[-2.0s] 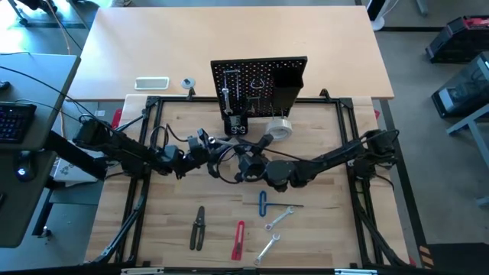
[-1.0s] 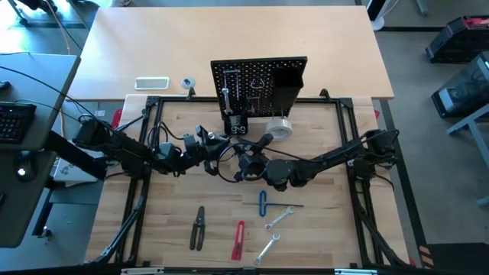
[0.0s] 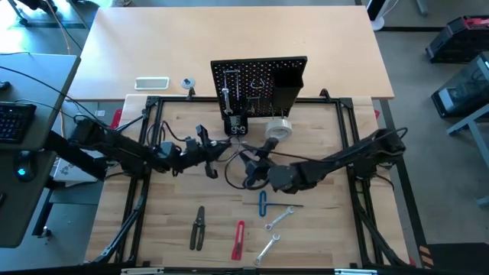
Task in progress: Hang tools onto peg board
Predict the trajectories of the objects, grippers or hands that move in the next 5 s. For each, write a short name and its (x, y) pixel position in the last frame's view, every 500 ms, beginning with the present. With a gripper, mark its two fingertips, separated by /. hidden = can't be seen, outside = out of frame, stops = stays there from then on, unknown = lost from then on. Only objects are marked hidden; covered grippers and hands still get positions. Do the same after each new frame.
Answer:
silver ratchet wrench: (235, 144) (235, 151) (236, 156) (236, 160) (236, 163) (236, 163) (235, 162) (232, 145) (233, 127) (238, 114) (242, 108)
robot's left gripper: (231, 142)/(231, 143) (234, 149)/(234, 149) (235, 156)/(235, 156) (233, 159)/(233, 160) (232, 162)/(232, 162) (233, 162)/(233, 162) (233, 161)/(232, 162) (227, 143)/(226, 150) (217, 137)/(217, 146) stops
robot's right gripper: (240, 150)/(243, 144) (241, 165)/(242, 158) (231, 166)/(232, 159) (233, 168)/(233, 167) (238, 166)/(239, 159) (230, 169)/(230, 162) (232, 167)/(232, 166) (230, 152)/(230, 151) (238, 131)/(238, 131) (241, 120)/(241, 119) (243, 115)/(243, 114)

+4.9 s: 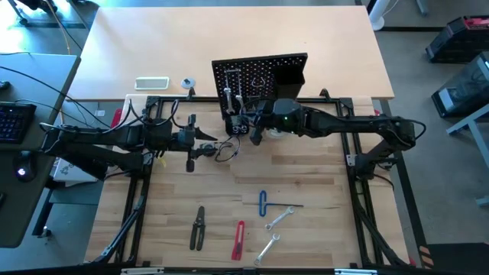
silver ratchet wrench: (242, 108) (241, 112) (236, 128) (236, 132) (237, 136) (237, 137) (236, 139) (236, 140) (237, 138) (240, 129) (240, 118)
robot's left gripper: (218, 140)/(218, 148) (217, 140)/(217, 149) (232, 144)/(231, 153) (237, 142)/(237, 151) (245, 140)/(245, 148) (241, 137)/(242, 146) (245, 135)/(246, 143) (247, 142)/(247, 143) (248, 140)/(248, 140) (247, 121)/(247, 121) (245, 115)/(245, 115)
robot's right gripper: (243, 115)/(243, 114) (242, 119)/(242, 119) (238, 133)/(238, 132) (241, 142)/(241, 141) (240, 142)/(240, 142) (240, 144)/(240, 144) (239, 146)/(239, 145) (239, 146)/(239, 145) (241, 148)/(241, 146) (247, 158)/(249, 149) (248, 165)/(250, 155)

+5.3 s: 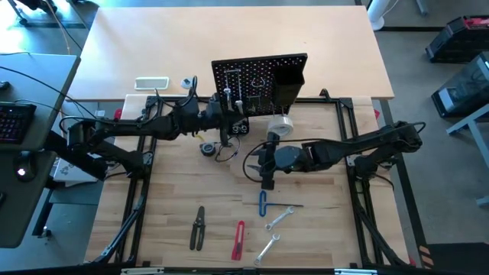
silver ratchet wrench: (241, 112) (242, 111) (244, 109) (245, 107) (244, 104) stops
robot's left gripper: (245, 115)/(245, 115) (245, 113)/(245, 113) (251, 112)/(251, 112) (249, 111)/(249, 111) (248, 109)/(248, 109) (246, 104)/(248, 107) (243, 103)/(247, 109) (234, 110)/(238, 118) (227, 141)/(229, 150) (224, 176)/(224, 184) (225, 191)/(223, 199)
robot's right gripper: (248, 165)/(249, 155) (248, 164)/(249, 154) (247, 164)/(249, 154) (249, 165)/(250, 155) (249, 168)/(250, 158) (249, 168)/(250, 158) (252, 169)/(253, 159) (254, 169)/(255, 159) (259, 181)/(259, 172) (267, 202)/(265, 193) (270, 216)/(267, 208)

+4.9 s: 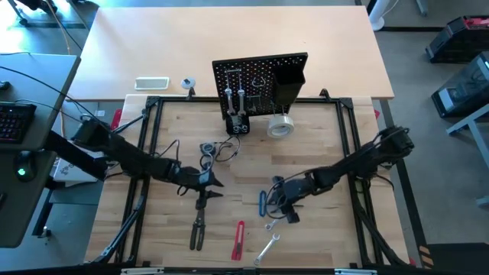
blue T-handle hex key: (275, 204) (273, 204) (264, 190) (264, 190) (264, 189) (264, 189) (262, 188) (259, 189) (257, 193) stops
robot's left gripper: (224, 188)/(223, 196) (231, 194)/(230, 202) (241, 189)/(240, 197) (243, 181)/(242, 190) (252, 186)/(250, 194) (251, 187)/(250, 195) (249, 184)/(248, 192) (241, 176)/(241, 183) (242, 175)/(242, 182) (239, 182)/(239, 189) (240, 181)/(240, 189)
robot's right gripper: (270, 212)/(267, 204) (262, 218)/(259, 210) (250, 200)/(247, 192) (255, 204)/(252, 196) (262, 201)/(262, 193) (267, 197)/(268, 189) (265, 191)/(265, 191) (262, 190)/(262, 190) (257, 191)/(257, 191) stops

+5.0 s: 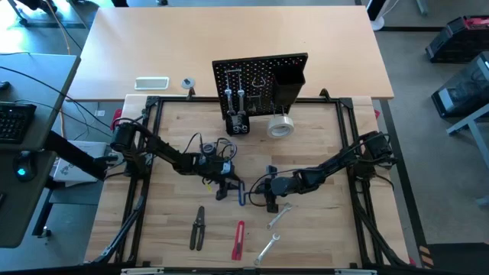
robot's left gripper: (240, 181)/(240, 189) (246, 180)/(246, 188) (248, 187)/(247, 195) (252, 185)/(252, 193) (252, 187)/(251, 195) (256, 188)/(256, 192) (255, 189)/(254, 189) (252, 186)/(252, 186) (257, 187)/(257, 187) stops
robot's right gripper: (255, 192)/(255, 192) (255, 192)/(255, 192) (255, 192)/(255, 192) (254, 192)/(254, 192) (254, 191)/(254, 191) (253, 191)/(253, 191) (257, 191)/(257, 190) (265, 195)/(265, 188) (266, 195)/(266, 189) stops

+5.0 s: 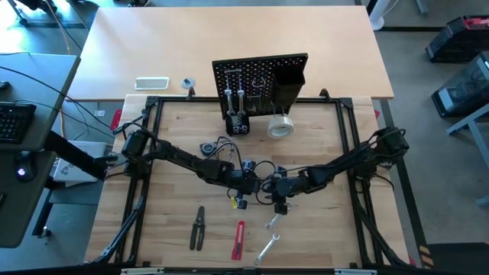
blue T-handle hex key: (258, 189) (258, 189) (258, 189) (258, 189) (258, 188) (258, 189) (258, 189) (258, 189) (258, 189) (247, 183) (240, 177)
robot's left gripper: (258, 187)/(258, 187) (257, 187)/(257, 187) (258, 187)/(258, 187) (258, 188)/(258, 188) (258, 188)/(258, 189) (259, 189)/(259, 189) (259, 189)/(259, 189) (255, 190)/(255, 190) (255, 189)/(255, 190) (253, 179)/(251, 186) (226, 145)/(226, 153)
robot's right gripper: (265, 198)/(265, 192) (265, 198)/(265, 192) (265, 198)/(265, 192) (262, 198)/(262, 192) (260, 197)/(261, 192) (264, 198)/(265, 193) (266, 196)/(266, 195) (264, 198)/(265, 195) (265, 196)/(265, 196) (261, 190)/(261, 190) (250, 181)/(250, 181)

